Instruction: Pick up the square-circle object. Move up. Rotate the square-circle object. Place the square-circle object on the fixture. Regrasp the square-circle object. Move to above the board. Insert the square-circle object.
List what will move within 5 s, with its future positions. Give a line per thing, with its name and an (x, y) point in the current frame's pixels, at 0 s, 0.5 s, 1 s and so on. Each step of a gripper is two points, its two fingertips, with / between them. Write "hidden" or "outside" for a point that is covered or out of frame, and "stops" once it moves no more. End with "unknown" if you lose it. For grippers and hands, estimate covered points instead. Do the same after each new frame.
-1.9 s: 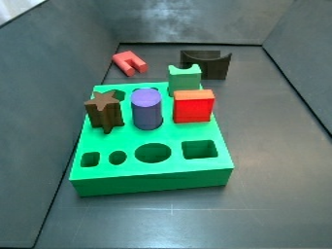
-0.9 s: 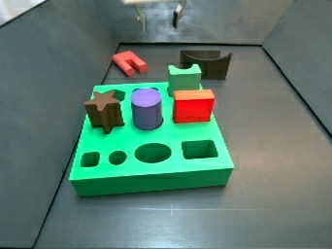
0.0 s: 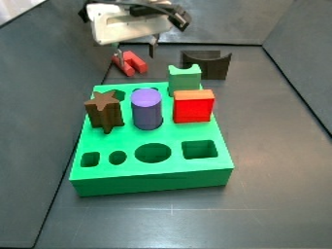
red two-pronged square-circle block: (130, 62) (132, 62) (133, 60) (133, 54) (132, 47) (134, 40) (142, 28) (146, 23) (149, 23) (154, 23) (157, 25)
gripper: (151, 59)/(125, 66) (151, 65)/(126, 72) (144, 66)/(133, 69) (142, 66)/(131, 69) (143, 61)/(131, 64) (146, 42)/(134, 45) (155, 28)/(142, 31) (155, 30)/(141, 30) (154, 31)/(141, 30) (153, 32)/(143, 29) (152, 32)/(144, 28)

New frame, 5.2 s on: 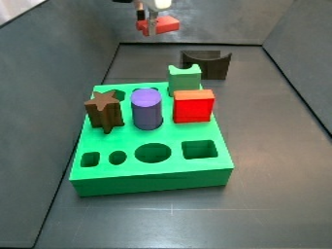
red two-pronged square-circle block: (158, 25) (159, 27) (159, 29) (159, 30) (155, 32) (151, 33) (146, 34) (146, 47) (147, 62) (148, 68) (148, 68)
gripper: (151, 32)/(145, 28) (149, 33)/(147, 28) (146, 33)/(150, 28) (144, 32)/(152, 28) (142, 32)/(153, 29) (141, 31)/(154, 29) (141, 30)/(155, 30) (141, 44)/(154, 44) (142, 61)/(154, 61) (135, 60)/(163, 58) (134, 42)/(163, 41)

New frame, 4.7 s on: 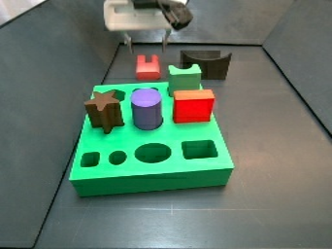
gripper: (135, 53)/(163, 52) (133, 32)/(163, 31) (133, 32)/(162, 28) (135, 34)/(159, 27) (138, 35)/(155, 26) (143, 36)/(151, 25) (149, 36)/(146, 25) (154, 35)/(141, 26) (159, 34)/(137, 27) (161, 32)/(134, 29) (162, 30)/(132, 30)

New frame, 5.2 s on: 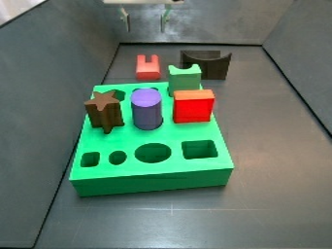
red two-pronged square-circle block: (148, 68) (148, 68) (148, 68) (145, 64) (144, 48) (144, 28) (142, 4) (145, 1) hidden hidden (200, 0)
gripper: (162, 32)/(132, 32) (161, 50)/(133, 50) (161, 64)/(134, 64) (155, 61)/(142, 61) (155, 47)/(142, 47) (155, 28)/(141, 28) (153, 2)/(139, 3) outside outside outside (205, 2)/(190, 3)

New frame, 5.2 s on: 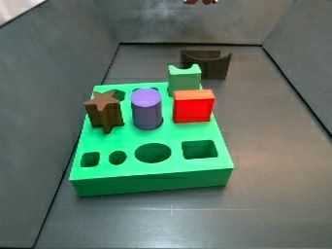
red two-pronged square-circle block: (200, 0) (209, 2) (208, 30) (207, 51) (206, 57) stops
gripper: (209, 3)/(194, 3) (214, 17)/(199, 16) (211, 44)/(197, 44) (210, 65)/(197, 64) (218, 66)/(190, 66) (223, 45)/(193, 45) (228, 27)/(195, 27) (237, 4)/(199, 2) (238, 3)/outside (236, 2)/outside outside

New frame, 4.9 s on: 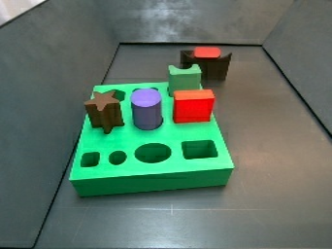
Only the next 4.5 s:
red two-pronged square-circle block: (206, 59) (206, 59) (206, 59) (206, 59) (206, 59) (206, 59) (205, 59) (203, 53) (199, 35) (198, 9)
gripper: outside outside outside (227, 3)/(192, 1) (222, 29)/(190, 29) (219, 49)/(189, 51) (219, 55)/(189, 56) (210, 56)/(196, 56) (208, 36)/(194, 35) (208, 12)/(192, 11)

